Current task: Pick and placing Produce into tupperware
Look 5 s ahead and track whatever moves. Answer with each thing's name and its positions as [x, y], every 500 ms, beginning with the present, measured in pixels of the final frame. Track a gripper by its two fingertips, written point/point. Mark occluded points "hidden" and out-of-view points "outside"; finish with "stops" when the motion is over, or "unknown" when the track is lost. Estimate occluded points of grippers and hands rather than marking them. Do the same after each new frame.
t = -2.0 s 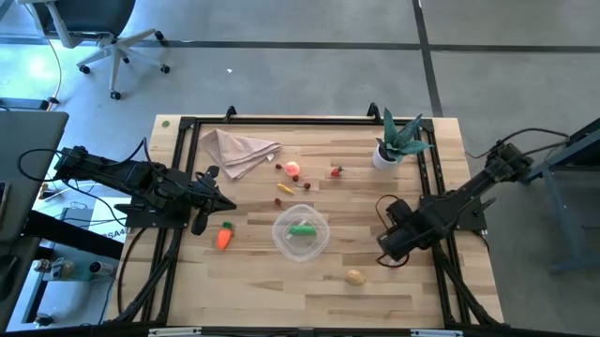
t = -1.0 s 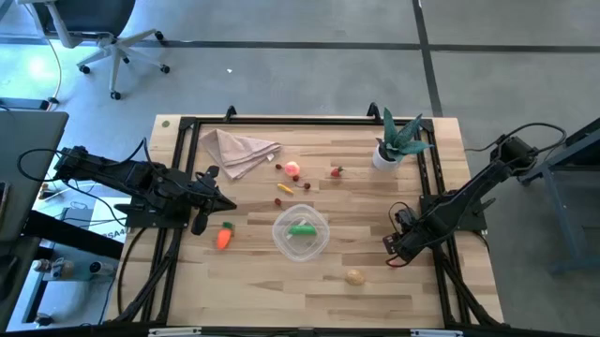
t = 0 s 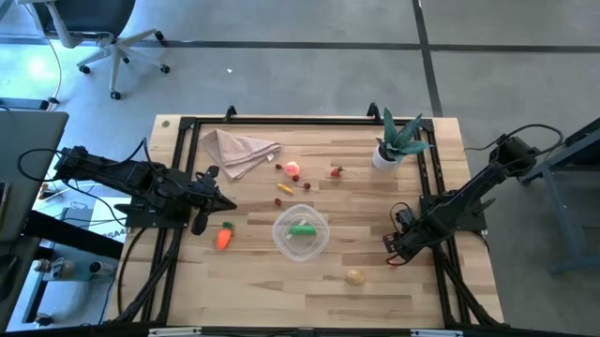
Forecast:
robot's right gripper: [397, 244]/[405, 242] [400, 243]/[408, 241] [398, 242]/[406, 241] [396, 242]/[403, 240] [398, 241]/[403, 240] [400, 241]/[401, 241] [400, 241]/[401, 241] [393, 243]/[394, 243] [364, 222]/[365, 221] [318, 213]/[319, 211] [301, 220]/[301, 219]

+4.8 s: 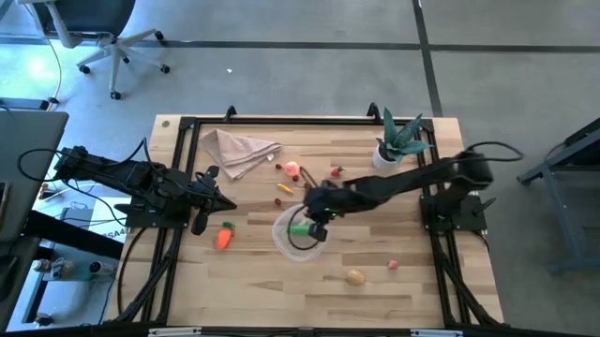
robot's right gripper: [306, 217]/[306, 216] [302, 221]/[302, 220] [303, 222]/[304, 220] [303, 222]/[304, 220] [303, 221]/[304, 216] [309, 220]/[310, 214] [350, 222]/[353, 216] [376, 255]/[378, 249] [360, 273]/[361, 266] [354, 279]/[356, 268] [357, 284]/[360, 269]

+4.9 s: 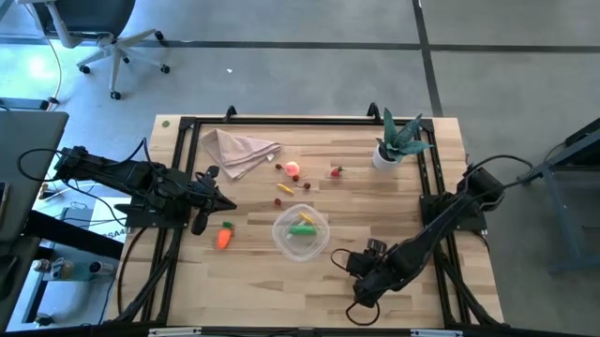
robot's right gripper: [357, 283]/[360, 268] [356, 287]/[359, 273] [351, 286]/[354, 272] [352, 286]/[354, 272] [354, 281]/[356, 270] [353, 281]/[355, 270] [349, 277]/[351, 266] [321, 258]/[320, 245] [300, 234]/[299, 222] [298, 229]/[297, 218] [296, 226]/[296, 215]

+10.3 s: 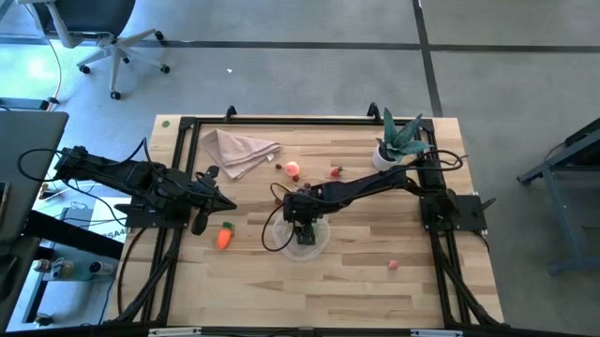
robot's right gripper: [295, 232]/[295, 219] [301, 229]/[301, 216] [355, 217]/[359, 204] [385, 215]/[393, 205] [391, 252]/[396, 243] [394, 262]/[399, 255] [391, 268]/[396, 259] stops

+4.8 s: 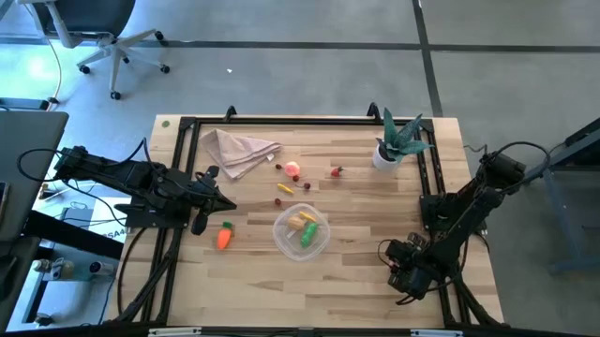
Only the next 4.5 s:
small pink toy fruit: [393, 265] [393, 265] [393, 265] [393, 265] hidden hidden [321, 204] [309, 210] [304, 218] [304, 220]
robot's right gripper: [390, 268]/[395, 258] [390, 269]/[395, 259] [391, 268]/[395, 259] [391, 267]/[394, 260] [387, 268]/[390, 261] [351, 248]/[353, 240] [317, 216]/[317, 208] [306, 216]/[306, 209] [301, 225]/[300, 218] [301, 224]/[301, 217]

